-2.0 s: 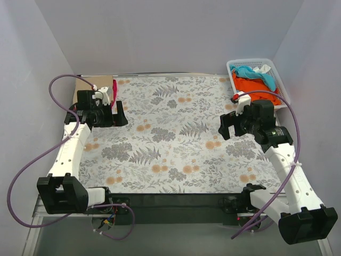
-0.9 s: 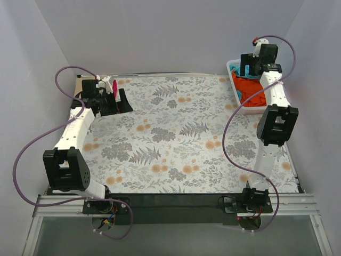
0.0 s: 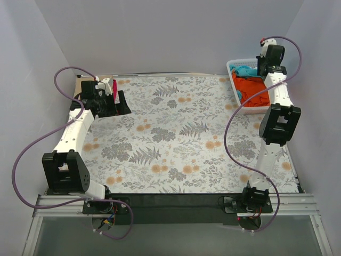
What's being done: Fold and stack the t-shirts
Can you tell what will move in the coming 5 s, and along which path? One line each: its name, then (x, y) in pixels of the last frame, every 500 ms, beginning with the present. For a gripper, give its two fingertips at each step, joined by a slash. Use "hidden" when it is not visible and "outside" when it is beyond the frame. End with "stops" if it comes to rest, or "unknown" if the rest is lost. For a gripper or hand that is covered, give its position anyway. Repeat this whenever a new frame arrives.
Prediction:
turquoise t-shirt: (254, 77) (258, 64) (267, 61) (271, 57) (249, 63) (213, 75) (184, 92) (183, 129) (183, 137) (183, 137) (168, 131)
robot's left gripper: (114, 114)/(131, 111) (114, 112)/(131, 110) (114, 109)/(131, 107) (113, 109)/(130, 106) (112, 108)/(129, 105) (110, 110)/(128, 108) (108, 113)/(127, 110) (109, 115)/(127, 114) (143, 119)/(156, 128) (188, 118)/(192, 137) (175, 109)/(176, 111)
robot's right gripper: (264, 70)/(264, 70) (281, 40)/(282, 40) (300, 12)/(301, 12) outside outside (229, 8)/(231, 7) (204, 20)/(205, 20) (179, 103)/(183, 97) (205, 105)/(220, 96) (217, 125)/(231, 122) (217, 127)/(230, 123)

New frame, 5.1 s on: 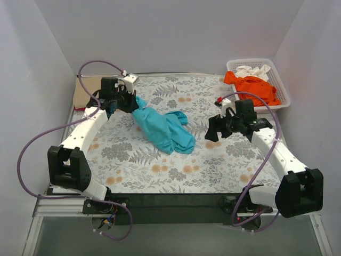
turquoise t-shirt: (164, 129) (162, 132) (160, 134) (162, 138) (169, 146) (174, 148) (167, 151) (160, 154) stops
robot's left gripper: (138, 107)/(140, 107) (127, 134)/(138, 135) (145, 128)/(156, 134) (157, 132)/(160, 134) (144, 139)/(145, 141) (125, 150)/(126, 152) (113, 164)/(114, 165) (133, 126)/(140, 132) (151, 127)/(157, 134) (148, 134)/(149, 135) (128, 132)/(129, 133)
robot's right gripper: (205, 136)/(216, 130) (190, 145)/(197, 138) (186, 138)/(189, 134) (189, 130)/(189, 130) (210, 120)/(211, 120) (227, 118)/(227, 117) (229, 130)/(229, 129) (224, 141)/(225, 140) (221, 146)/(222, 145) (216, 152)/(217, 151) (210, 164)/(212, 154)

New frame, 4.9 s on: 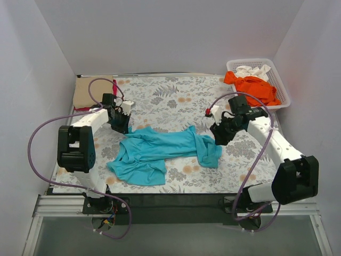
turquoise t-shirt: (160, 154) (160, 154) (160, 154) (159, 153) (151, 146) (162, 114) (171, 56) (169, 64) (167, 114) (167, 135) (167, 135)
robot's left gripper: (127, 133)/(128, 133) (126, 134)/(127, 134) (126, 134)/(127, 135) (126, 133)/(127, 134) (104, 108)/(105, 108) (99, 81)/(100, 81) (100, 27)/(102, 27) (92, 39)/(93, 40) (119, 131)/(120, 132) (118, 153)/(120, 160) (119, 153)/(122, 159)
robot's right gripper: (215, 144)/(219, 138) (212, 145)/(215, 143) (210, 157)/(213, 153) (211, 158)/(211, 158) (225, 130)/(225, 130) (234, 83)/(235, 82) (247, 30)/(248, 29) (248, 40)/(249, 40) (225, 128)/(225, 127) (233, 161)/(235, 145) (219, 152)/(220, 149)

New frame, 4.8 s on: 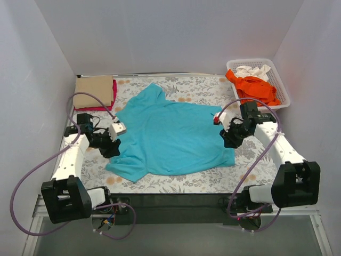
turquoise t-shirt: (167, 135) (167, 135) (167, 135) (167, 135) (167, 135) (167, 135) (168, 136) (167, 137) (167, 138) (164, 134) (160, 128)
robot's left gripper: (117, 148)/(120, 154) (125, 157)/(128, 165) (129, 156)/(132, 164) (128, 154)/(132, 163) (128, 155)/(131, 163) (130, 156)/(131, 163) (133, 175)/(132, 179) (139, 181)/(138, 184) (150, 170)/(149, 174) (147, 138)/(150, 139) (140, 123)/(142, 124)
robot's right gripper: (224, 147)/(226, 143) (221, 167)/(222, 163) (219, 152)/(222, 145) (222, 153)/(225, 147) (224, 154)/(225, 153) (235, 185)/(234, 181) (219, 152)/(220, 149) (214, 149)/(216, 147) (213, 142)/(215, 138) (210, 136)/(211, 133) (212, 122)/(215, 117)

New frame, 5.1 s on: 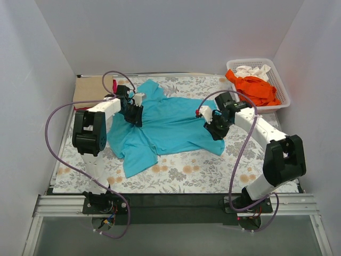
turquoise t-shirt: (159, 126) (159, 126) (160, 127) (160, 129) (160, 129) (160, 130) (160, 130) (160, 137) stops
robot's left gripper: (140, 126)/(142, 126) (139, 126)/(142, 127) (139, 126)/(142, 127) (139, 129)/(142, 130) (131, 148)/(134, 152) (123, 169)/(123, 171) (129, 140)/(130, 142) (122, 167)/(123, 169) (128, 104)/(132, 106) (127, 103)/(132, 104) (126, 112)/(131, 113)
robot's right gripper: (214, 140)/(216, 137) (216, 156)/(219, 152) (219, 155)/(220, 154) (229, 170)/(230, 164) (219, 157)/(221, 154) (218, 126)/(222, 123) (213, 123)/(217, 120) (216, 137)/(218, 133) (213, 109)/(220, 103) (208, 117)/(213, 113) (205, 118)/(211, 115)

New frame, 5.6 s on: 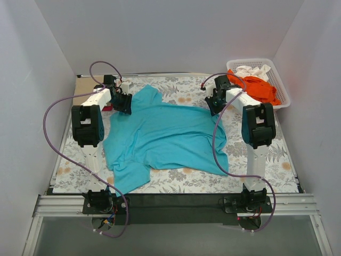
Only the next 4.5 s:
turquoise t-shirt: (160, 139) (161, 139) (161, 139) (161, 138) (162, 137) (165, 108) (163, 62) (162, 79) (161, 92) (164, 131)
robot's left gripper: (126, 113)/(130, 114) (126, 112)/(130, 114) (123, 89)/(130, 91) (135, 93)/(144, 95) (151, 91)/(152, 92) (112, 55)/(114, 55) (111, 21)/(113, 23) (91, 29)/(92, 29) (71, 49)/(74, 50) (68, 70)/(72, 72)
robot's right gripper: (212, 115)/(214, 114) (220, 112)/(221, 111) (222, 109)/(222, 109) (222, 107)/(223, 107) (223, 104)/(223, 104) (231, 54)/(232, 54) (222, 52)/(223, 51) (233, 45)/(234, 44) (266, 47)/(268, 47) (276, 56)/(278, 55)

